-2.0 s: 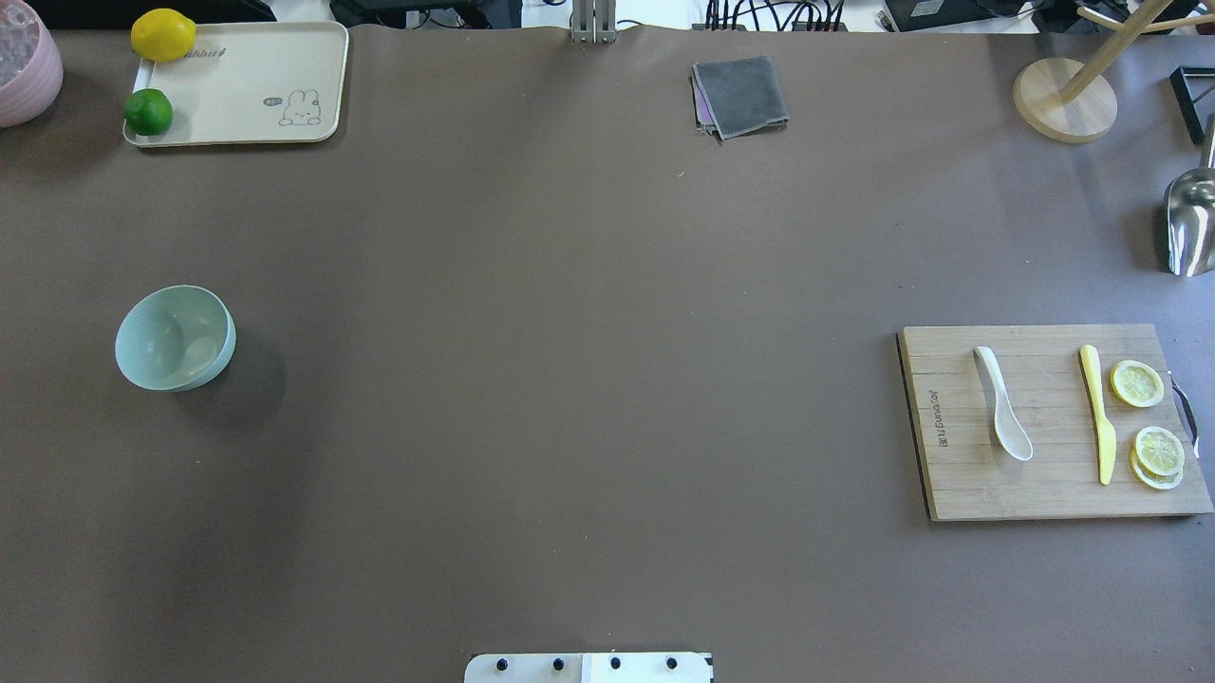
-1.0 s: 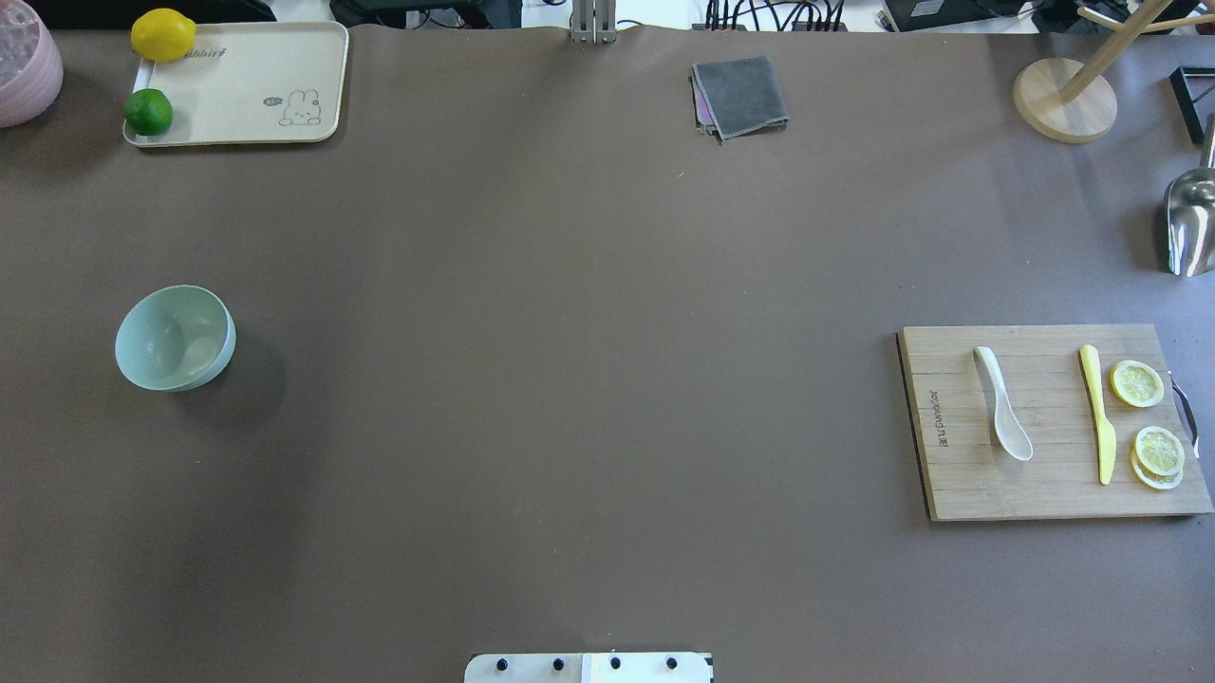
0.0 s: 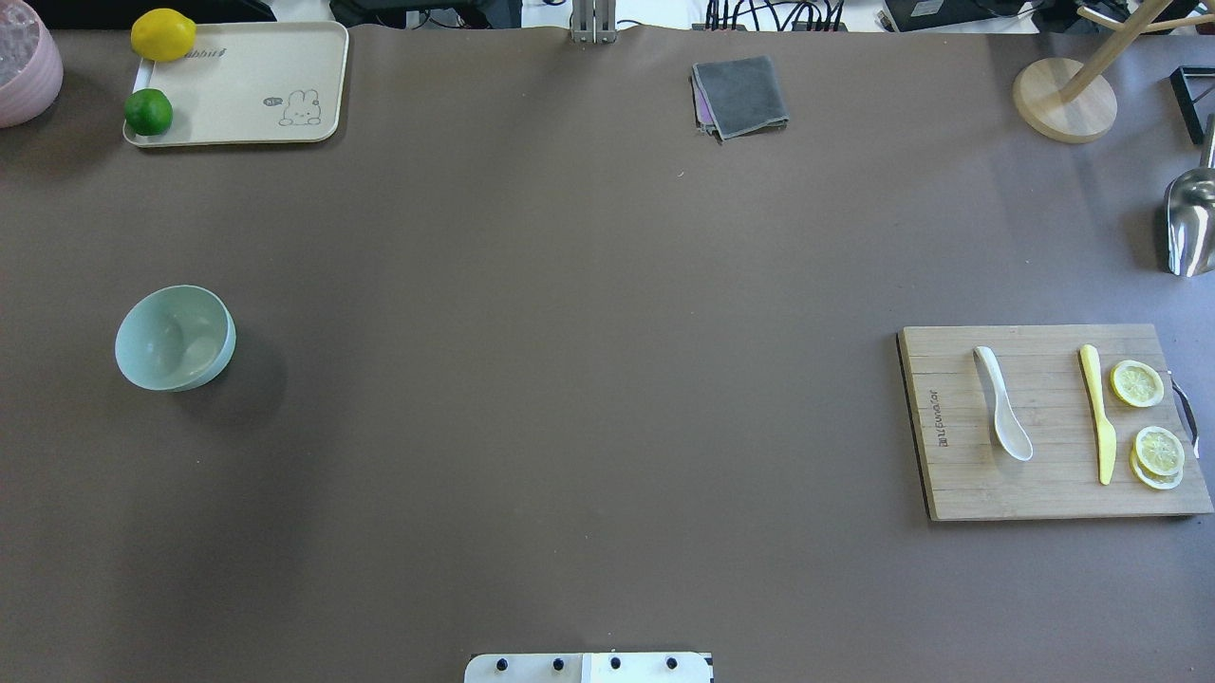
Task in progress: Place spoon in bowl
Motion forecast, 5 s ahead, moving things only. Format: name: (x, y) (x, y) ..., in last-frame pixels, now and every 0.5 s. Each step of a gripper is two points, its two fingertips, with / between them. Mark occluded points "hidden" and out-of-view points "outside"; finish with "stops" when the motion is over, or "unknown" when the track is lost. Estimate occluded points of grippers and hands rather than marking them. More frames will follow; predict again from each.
light green bowl: (175, 338) (175, 338) (175, 338) (175, 338) (175, 338) (175, 338) (175, 338) (177, 338) (207, 328) (308, 302) (488, 319)
robot's left gripper: outside outside outside outside outside (24, 295)/(95, 299) (86, 320)/(147, 324) (110, 340)/(160, 345) (149, 348)/(155, 348) (265, 310)/(268, 309) (432, 338)/(436, 337)
robot's right gripper: outside outside outside outside outside outside outside outside outside (1160, 296)/outside (1044, 339)/(1109, 331)

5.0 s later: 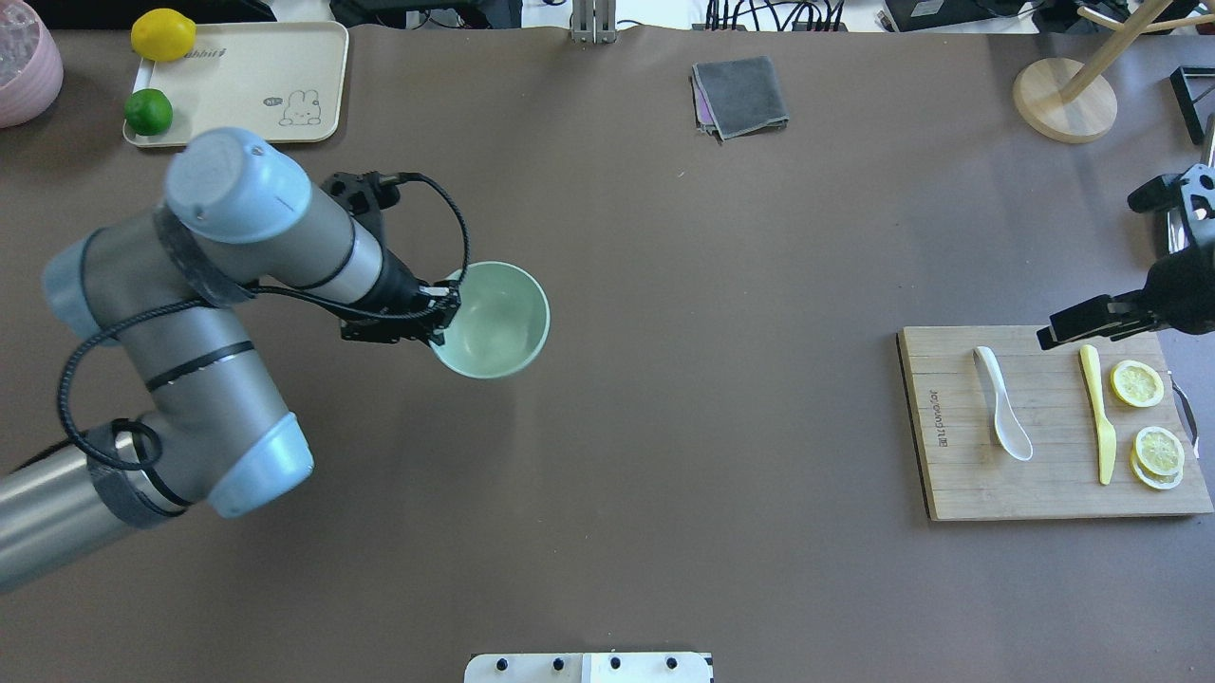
light green bowl: (488, 319) (572, 369) (607, 373) stops
white ceramic spoon: (1004, 408) (1004, 408) (1004, 408) (1004, 408) (1004, 408) (1008, 408) (972, 391) (824, 367) (674, 372) (624, 363) (622, 357)
robot's left gripper: (432, 338)/(436, 337) (517, 383)/(520, 382) (557, 385)/(560, 384) (553, 386)/(575, 383) (525, 384)/(599, 373) (512, 377)/(586, 364) (396, 352)/(471, 345) (212, 305)/(289, 313) (88, 274)/(165, 290) (57, 274)/(133, 289) (48, 268)/(125, 283)
robot's right gripper: (1044, 339)/(1109, 331) (992, 376)/(1053, 364) (976, 382)/(1033, 370) (976, 384)/(1028, 374) (974, 386)/(1019, 378) (986, 386)/(998, 384) (951, 366)/(963, 364) (808, 340)/(821, 340) (670, 339)/(683, 341) (622, 335)/(635, 338) (618, 328)/(643, 334)

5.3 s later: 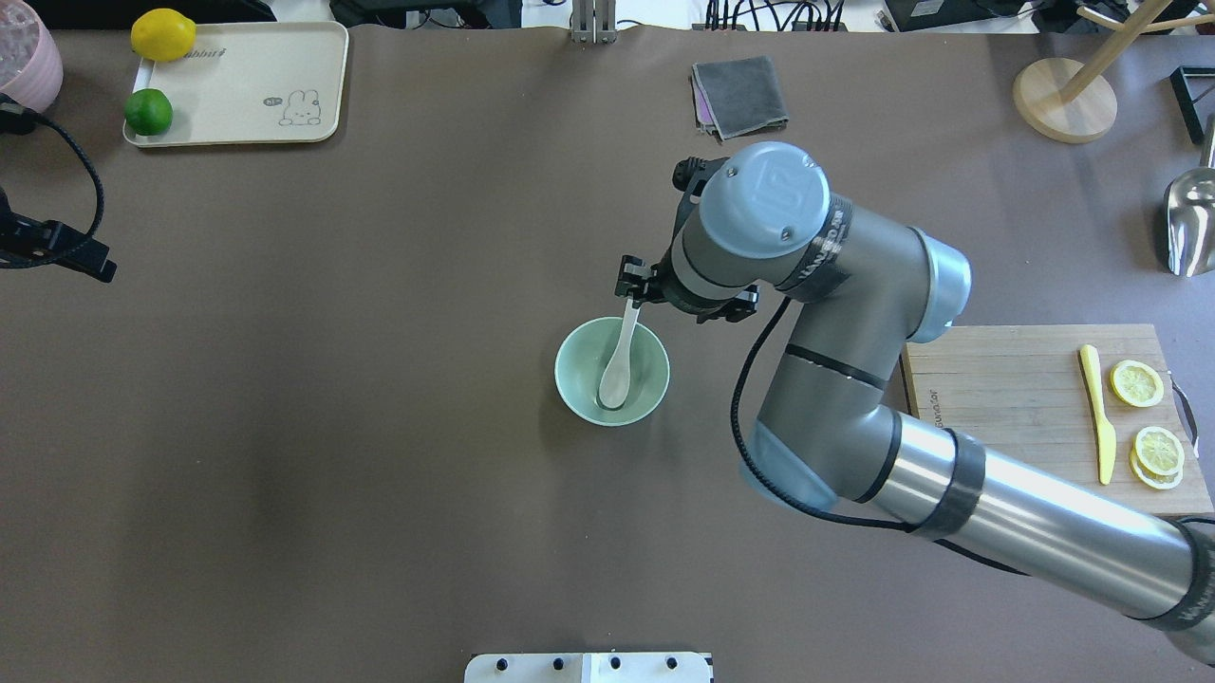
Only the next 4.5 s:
robot's left gripper: (26, 256)/(104, 272) outside outside outside outside outside outside outside stops
robot's right gripper: (648, 300)/(705, 312) (897, 281)/(974, 284) (1192, 272)/outside outside outside outside outside outside outside outside

